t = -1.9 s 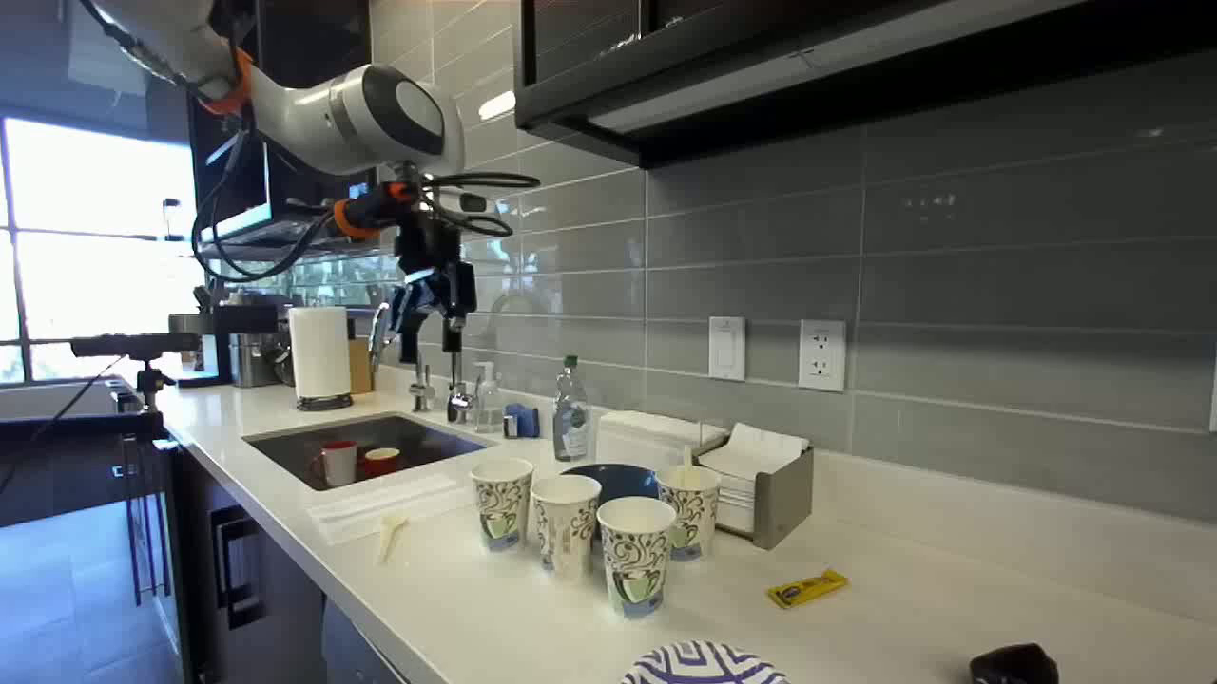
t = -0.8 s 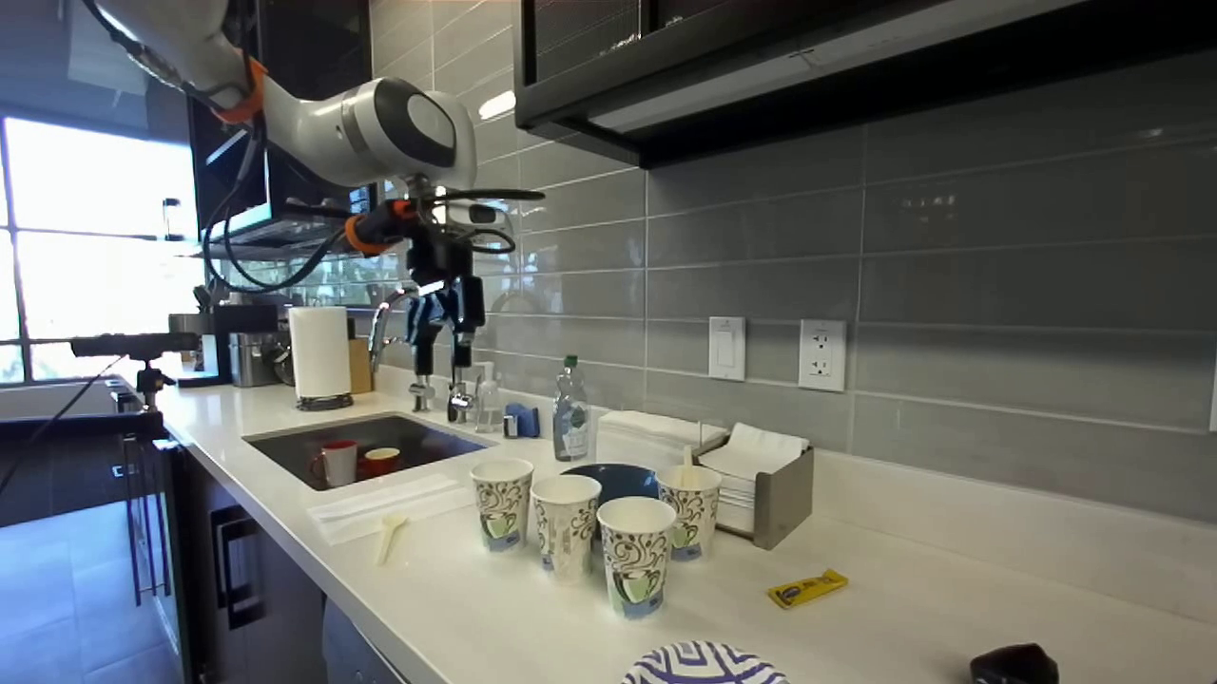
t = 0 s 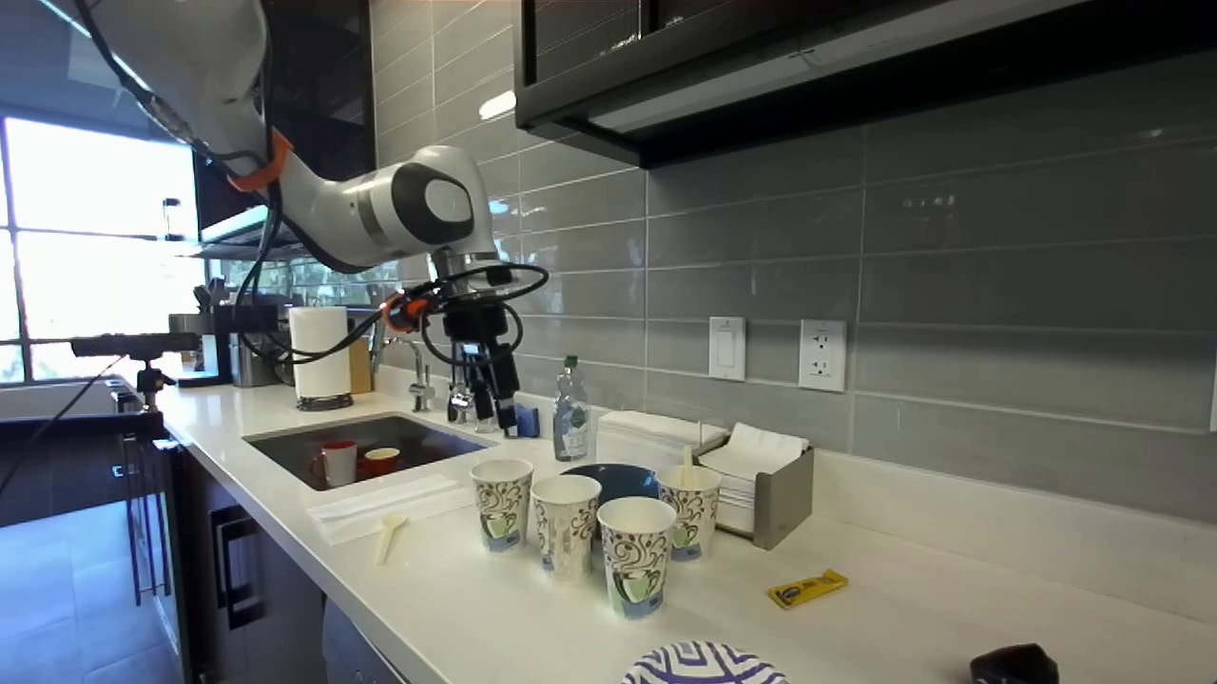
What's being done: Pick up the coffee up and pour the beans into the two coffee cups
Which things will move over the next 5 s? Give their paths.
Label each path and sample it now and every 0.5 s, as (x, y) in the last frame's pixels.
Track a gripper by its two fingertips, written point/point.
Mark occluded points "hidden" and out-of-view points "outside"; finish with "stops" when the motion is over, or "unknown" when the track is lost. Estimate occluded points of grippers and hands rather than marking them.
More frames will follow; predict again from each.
patterned paper coffee cup: (502, 503) (502, 503) (502, 503) (502, 503) (502, 503) (502, 503) (502, 507) (505, 503) (501, 449) (485, 401) (477, 379)
gripper: (508, 425)/(488, 418) (504, 430)/(485, 420) (501, 458)/(486, 441) (499, 474)/(487, 452) (505, 477)/(496, 452) (507, 484)/(503, 469) (507, 483)/(507, 482) (510, 481)/(510, 480) (507, 417)/(506, 416) (484, 344)/(484, 344) (483, 345)/(483, 344)

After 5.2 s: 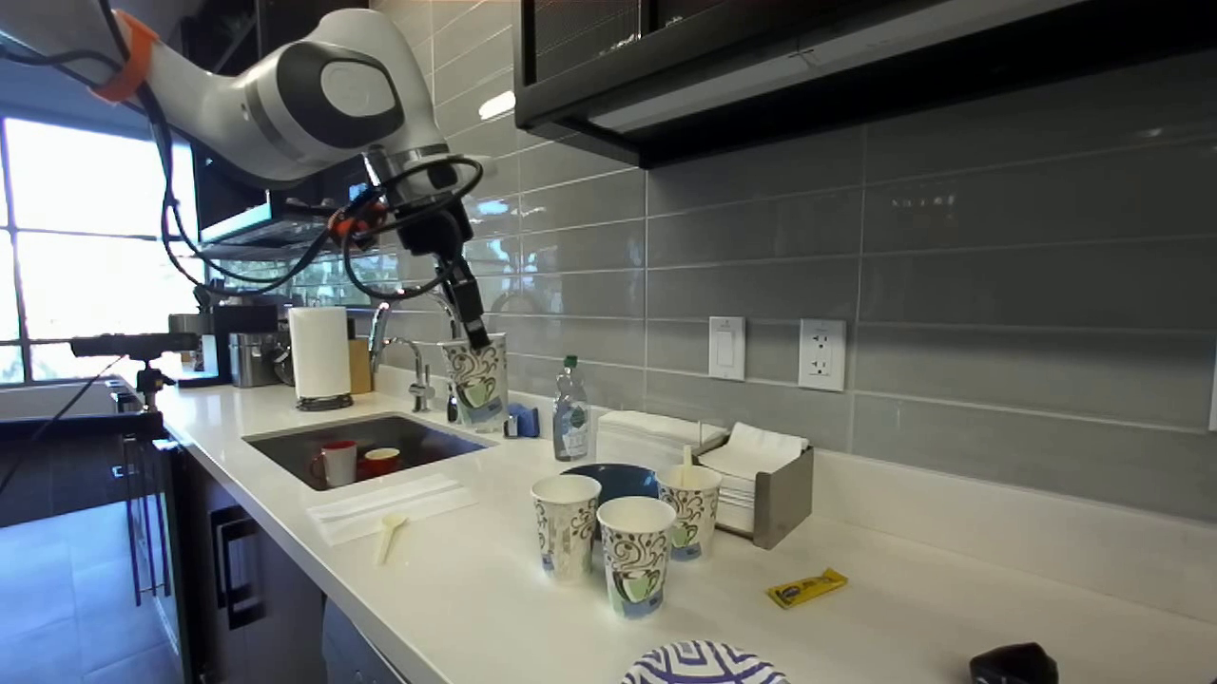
patterned paper coffee cup: (477, 380) (472, 380) (487, 382) (503, 384) (521, 392) (537, 400) (550, 405) (542, 415) (540, 424) (554, 424) (564, 428)
gripper: (483, 345)/(483, 345) (478, 338)/(477, 338) (508, 330)/(507, 331) (510, 333)/(510, 334) (527, 326)/(526, 327) (537, 348)/(536, 350) (548, 351)/(547, 353) (540, 361)/(539, 363) (539, 370)/(539, 371) (550, 372)/(550, 374) (556, 381)/(556, 382)

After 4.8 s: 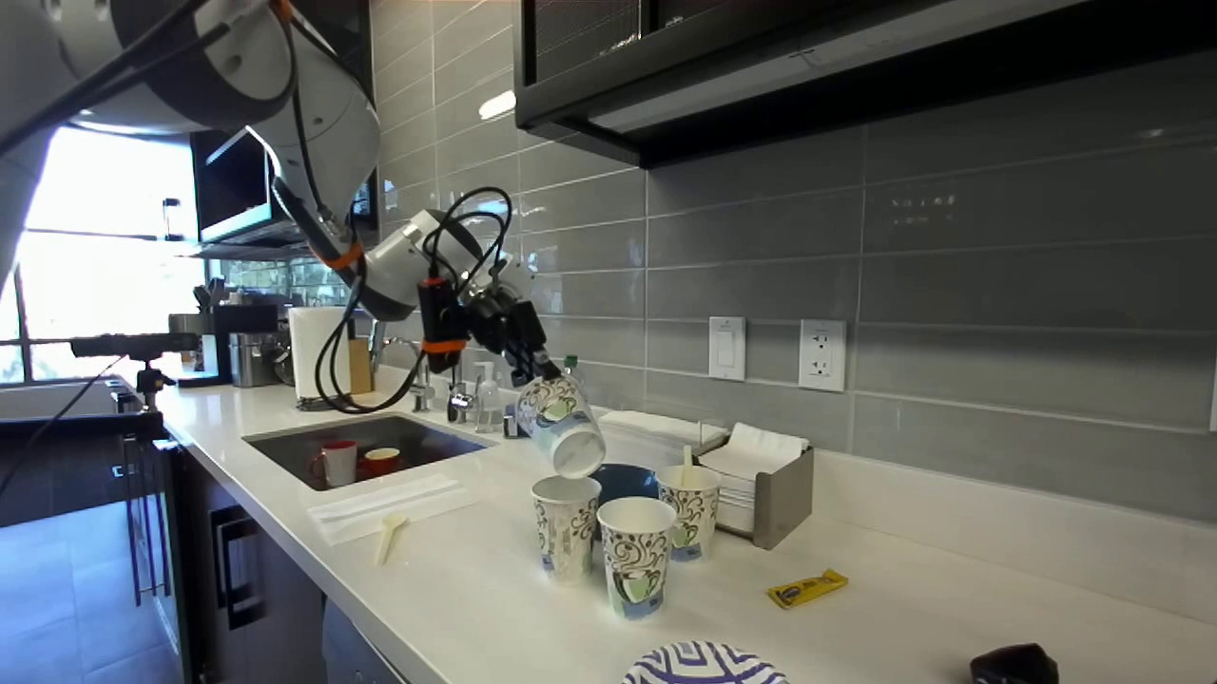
patterned paper coffee cup: (561, 426) (567, 431) (571, 428) (574, 419) (576, 413) (576, 413) (575, 412) (572, 408) (577, 407) (581, 406) (585, 401)

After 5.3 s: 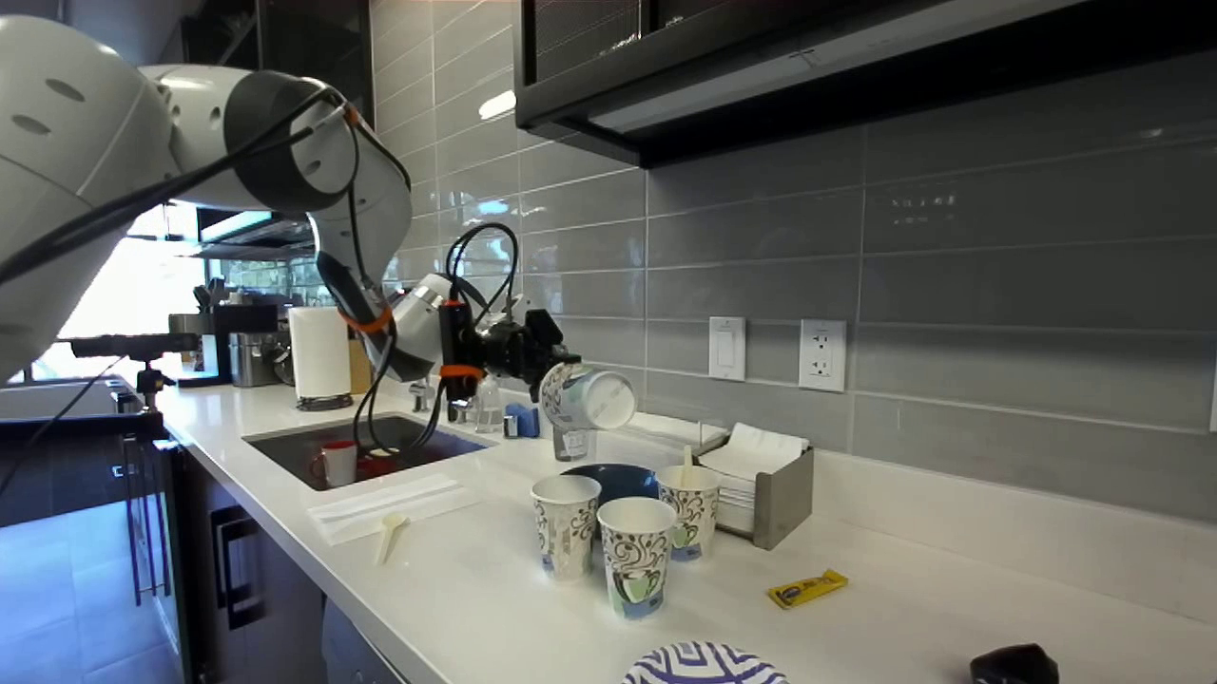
patterned paper coffee cup: (588, 397) (585, 392) (607, 401) (609, 404) (624, 420) (637, 423) (642, 420) (647, 417) (648, 411) (645, 405) (596, 402)
gripper: (574, 360)/(574, 363) (572, 349)/(573, 351) (592, 357)/(592, 359) (595, 359)/(595, 362) (607, 379)/(607, 381) (615, 383)/(615, 385) (618, 381)/(619, 384) (622, 382)/(623, 384) (622, 377)/(622, 380) (625, 373)/(626, 375) (595, 353)/(595, 356)

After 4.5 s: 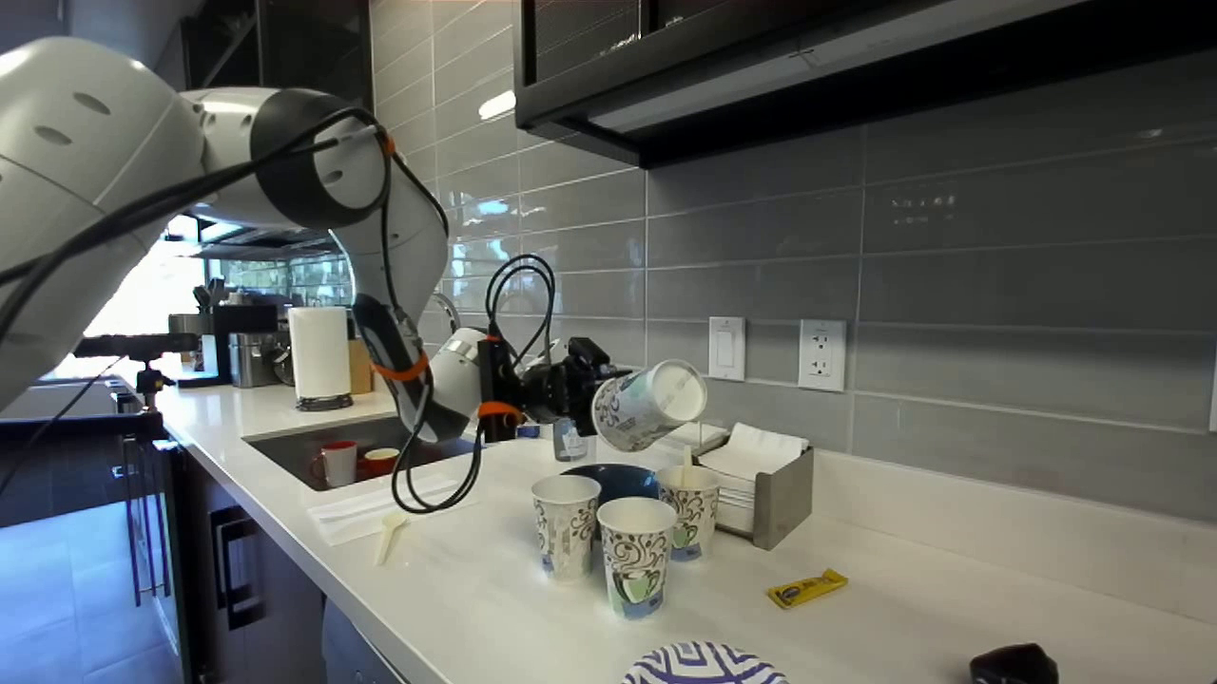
patterned paper coffee cup: (648, 405) (599, 402) (537, 428) (499, 472) (495, 499) (500, 515) (506, 531) (513, 538) (521, 540) (507, 545) (499, 533)
gripper: (625, 374)/(626, 377) (599, 353)/(599, 356) (534, 366)/(534, 369) (487, 406)/(488, 408) (479, 416)/(481, 418) (485, 457)/(486, 459) (493, 471)/(493, 472) (528, 467)/(527, 467) (530, 477)/(529, 477) (523, 485)/(522, 486) (518, 483)/(517, 483)

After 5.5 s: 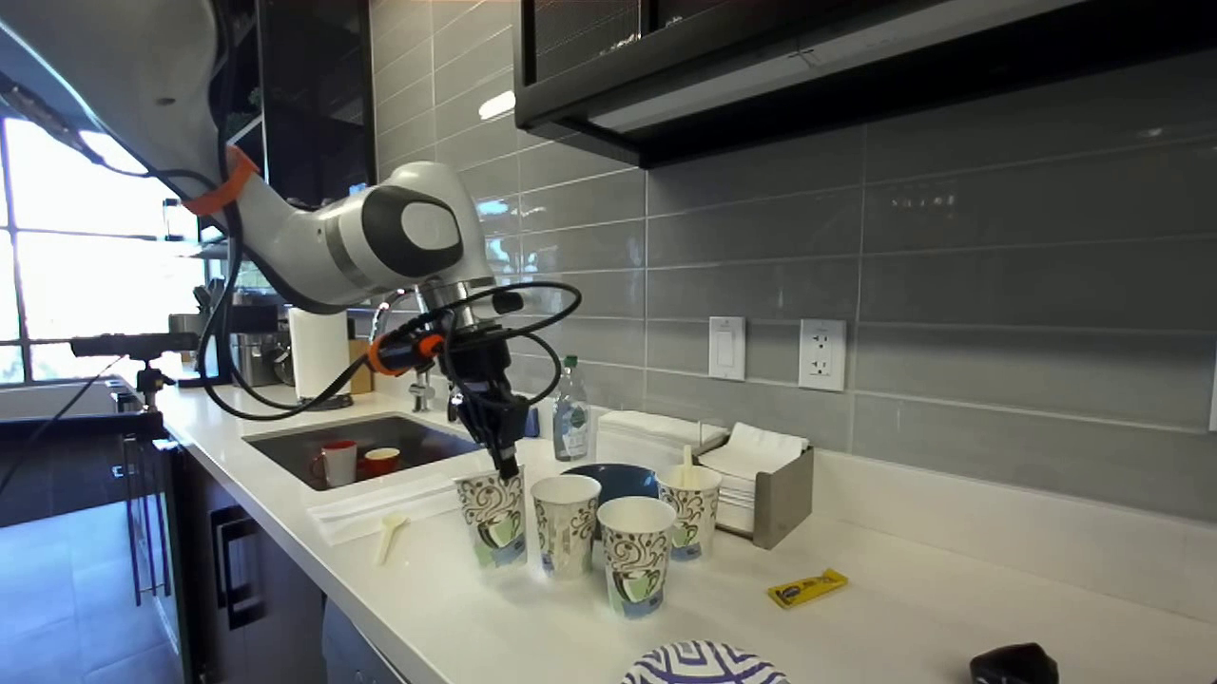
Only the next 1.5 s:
patterned paper coffee cup: (493, 517) (484, 521) (475, 525) (470, 528)
gripper: (510, 475)/(509, 475) (494, 483)/(492, 483) (487, 482)/(484, 481) (494, 484)/(468, 477)

